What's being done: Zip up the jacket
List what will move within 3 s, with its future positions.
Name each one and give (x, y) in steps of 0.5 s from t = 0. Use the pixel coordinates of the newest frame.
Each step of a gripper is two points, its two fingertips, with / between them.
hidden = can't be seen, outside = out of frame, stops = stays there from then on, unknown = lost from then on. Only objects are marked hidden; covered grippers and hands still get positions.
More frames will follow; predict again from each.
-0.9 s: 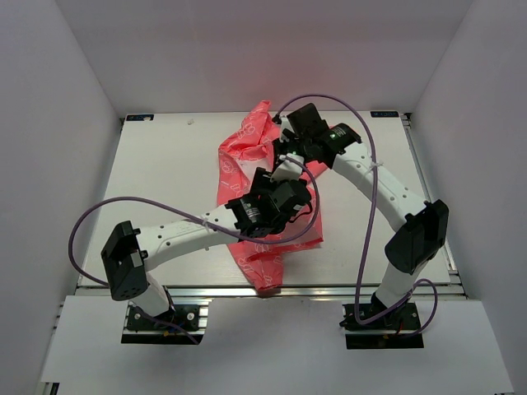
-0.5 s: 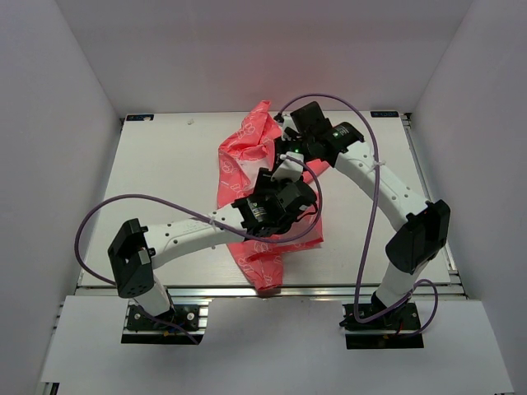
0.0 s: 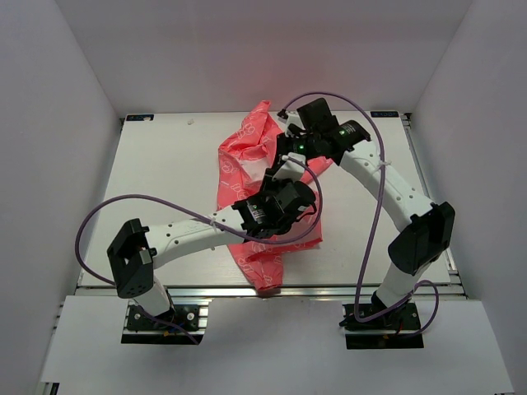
pink patterned jacket: (268, 191) (268, 190) (268, 190) (276, 188) (286, 181) (284, 184) (282, 184)
robot's left gripper: (266, 182)/(278, 185) (269, 183)/(269, 183) (269, 189)/(269, 189) (272, 202)/(272, 202) (273, 219)/(273, 219) (253, 240)/(277, 254) (181, 173)/(206, 163)
robot's right gripper: (268, 178)/(268, 178) (271, 176)/(271, 176) (264, 172)/(264, 172) (266, 143)/(266, 143) (288, 108)/(288, 108) (280, 116)/(300, 114) (349, 136)/(371, 145)

